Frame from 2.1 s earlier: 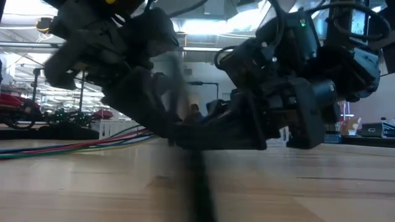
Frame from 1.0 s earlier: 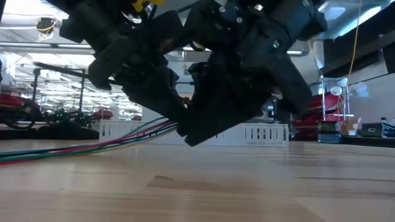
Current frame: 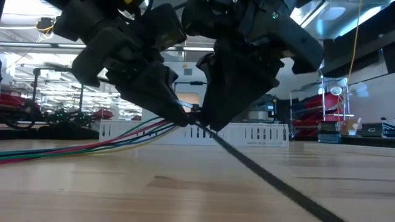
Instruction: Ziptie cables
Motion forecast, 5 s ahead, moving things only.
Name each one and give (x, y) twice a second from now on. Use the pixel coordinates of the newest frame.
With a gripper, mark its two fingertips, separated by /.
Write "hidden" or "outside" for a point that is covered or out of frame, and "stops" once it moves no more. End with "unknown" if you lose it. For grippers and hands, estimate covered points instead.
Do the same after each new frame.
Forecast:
black zip tie: (253, 166) (272, 163) (265, 165) (275, 157) (284, 148) (241, 165) (245, 165) (245, 166) (245, 166) (241, 169) (228, 175)
black zip tie: (123, 85) (127, 87) (130, 88) (123, 84) (117, 79) (116, 80) (112, 77) (115, 79) (115, 80) (118, 96) (109, 113)
robot's left gripper: (185, 123)/(185, 123) (186, 122)/(186, 122) (187, 122)/(187, 122) (188, 120)/(188, 120) (189, 119)/(189, 119) (188, 120)/(188, 120) (189, 118)/(189, 118) (190, 118)/(190, 118) (189, 119)/(189, 119) (183, 125)/(183, 125) (174, 105)/(171, 100)
robot's right gripper: (213, 125)/(204, 122) (221, 108)/(212, 106) (233, 85)/(224, 84) (201, 121)/(195, 116) (199, 114)/(192, 110) (226, 105)/(217, 103) (189, 127)/(183, 123) (212, 105)/(205, 102) (244, 117)/(234, 110) (231, 123)/(230, 122) (231, 153)/(230, 152)

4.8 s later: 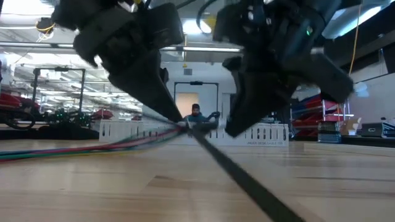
multicolored cable bundle: (110, 149) (112, 151) (111, 150) (109, 150) (108, 150) (108, 150) (108, 148) (108, 143) (108, 139) (111, 134) (118, 130)
black zip tie: (238, 173) (213, 179) (206, 179) (204, 179) (202, 179) (202, 179) (189, 179) (154, 179) (119, 178) (117, 170) (162, 149)
black zip tie: (120, 108) (93, 120) (101, 118) (118, 103) (158, 114) (214, 158) (247, 184) (247, 181) (247, 178) (224, 174) (166, 168)
robot's left gripper: (179, 120)/(177, 119) (141, 106)/(131, 104) (130, 130)/(116, 137) (185, 94)/(178, 96) (171, 112)/(165, 114) (191, 91)/(187, 89) (209, 136)/(209, 139) (199, 157)/(197, 161) (182, 158)/(178, 162) (164, 143)/(158, 147) (97, 145)/(83, 150)
robot's right gripper: (232, 133)/(232, 133) (227, 156)/(227, 156) (222, 155)/(222, 154) (220, 155)/(219, 154) (217, 153)/(216, 152) (216, 153)/(216, 152) (217, 153)/(217, 152) (217, 152)/(217, 151) (210, 127)/(209, 127) (213, 100)/(213, 100) (231, 84)/(231, 83)

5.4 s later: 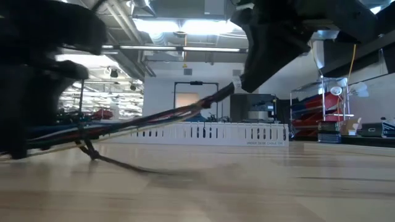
multicolored cable bundle: (123, 126) (122, 129) (117, 132) (117, 132) (116, 135) (127, 150) (136, 150) stops
black zip tie: (197, 133) (111, 138) (112, 137) (112, 138) (103, 150) (170, 182) (187, 182) (185, 181) (184, 181) (184, 181) (173, 180)
black zip tie: (120, 164) (50, 164) (25, 147) (13, 151) (15, 153) (19, 149) (28, 149) (28, 149) (31, 136) (40, 104) (62, 86)
robot's left gripper: (44, 148)/(21, 156) outside (105, 84)/(92, 80) (134, 96)/(111, 74) (143, 45)/(129, 16) (47, 54)/(31, 44) (8, 40)/outside outside outside (48, 100)/(43, 103) (84, 97)/(79, 100)
robot's right gripper: (248, 88)/(248, 87) (246, 90)/(246, 90) (228, 90)/(227, 90) (220, 87)/(219, 87) (225, 94)/(224, 94) (253, 142)/(253, 142) (295, 126)/(281, 120) (171, 67)/(164, 72) (141, 86)/(142, 88) (142, 91)/(141, 94) (146, 97)/(145, 101)

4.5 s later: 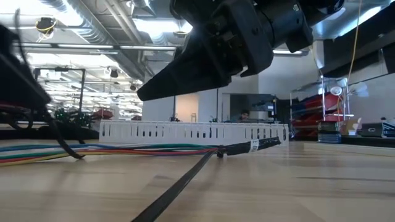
multicolored cable bundle: (136, 150) (135, 150) (135, 150) (131, 147) (129, 145) (127, 138) (129, 133) (117, 108) (114, 148) stops
black zip tie: (184, 181) (171, 180) (140, 179) (122, 175) (145, 178) (144, 181) (176, 181) (263, 183) (237, 179) (236, 180) (240, 181)
black zip tie: (41, 102) (64, 86) (97, 86) (121, 86) (124, 83) (128, 77) (132, 75) (115, 52) (112, 85) (103, 107) (100, 103)
robot's left gripper: (52, 101)/(48, 103) (87, 94)/(82, 96) (115, 97)/(115, 97) (139, 100)/(139, 100) (143, 99)/(143, 99) (144, 98)/(144, 98) (144, 39)/(144, 39) outside (106, 13)/outside (24, 98)/(7, 88) (70, 131)/(68, 125)
robot's right gripper: (142, 91)/(142, 94) (148, 98)/(146, 102) (108, 115)/(118, 115) (124, 113)/(140, 116) (124, 111)/(137, 115) (130, 118)/(132, 118) (138, 134)/(139, 134) (144, 162)/(144, 162) (134, 108)/(140, 108) (193, 100)/(190, 101) (185, 167)/(179, 163)

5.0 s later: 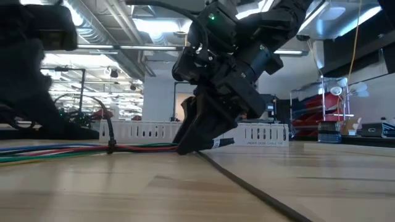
multicolored cable bundle: (114, 148) (116, 121) (119, 95) (138, 88) (166, 109) (167, 120) (168, 121) (168, 122) (168, 122) (168, 122) (161, 125)
black zip tie: (241, 183) (223, 161) (206, 139) (218, 127) (254, 126) (265, 106) (277, 75) (280, 68) (276, 68) (273, 68) (270, 68)
black zip tie: (99, 104) (119, 88) (139, 73) (174, 67) (210, 81) (214, 106) (213, 123) (213, 123) stops
robot's left gripper: (65, 130)/(63, 124) (81, 176)/(77, 179) (86, 138)/(86, 138) (168, 73)/(168, 73) (195, 108)/(195, 108) (196, 124)/(195, 124) (195, 110)/(190, 114) (142, 103)/(140, 104) (130, 126)/(131, 127) (136, 138)/(142, 139) (123, 128)/(123, 128)
robot's right gripper: (185, 166)/(178, 163) (184, 168)/(181, 166) (188, 125)/(188, 125) (229, 84)/(229, 84) (252, 119)/(252, 119) (253, 135)/(253, 135) (261, 141)/(257, 139) stops

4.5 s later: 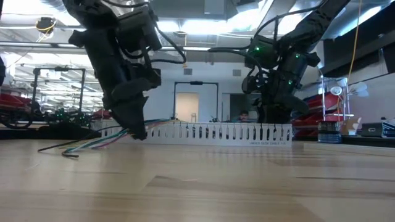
multicolored cable bundle: (168, 122) (161, 125) (155, 128) (151, 131) (151, 132) (151, 133) (149, 133) (149, 132) stops
black zip tie: (273, 68) (270, 68) (267, 68) (264, 67) (262, 66) (260, 65) (259, 66) (267, 71) (277, 69) stops
black zip tie: (213, 122) (212, 120) (212, 118) (211, 117) (211, 116) (212, 115) stops
robot's left gripper: (136, 138)/(142, 139) (123, 128)/(123, 128) (130, 109)/(129, 109) (114, 121)/(106, 124) (158, 97)/(155, 98) (191, 88)/(191, 88) (183, 98)/(184, 99) stops
robot's right gripper: (260, 140)/(256, 139) (260, 140)/(257, 139) (260, 140)/(257, 139) (261, 140)/(257, 139) (261, 140)/(258, 139) (259, 139)/(255, 138) (257, 130)/(253, 130) (263, 120)/(258, 120) (289, 104)/(283, 106) (314, 102)/(310, 104) (343, 122)/(344, 122)

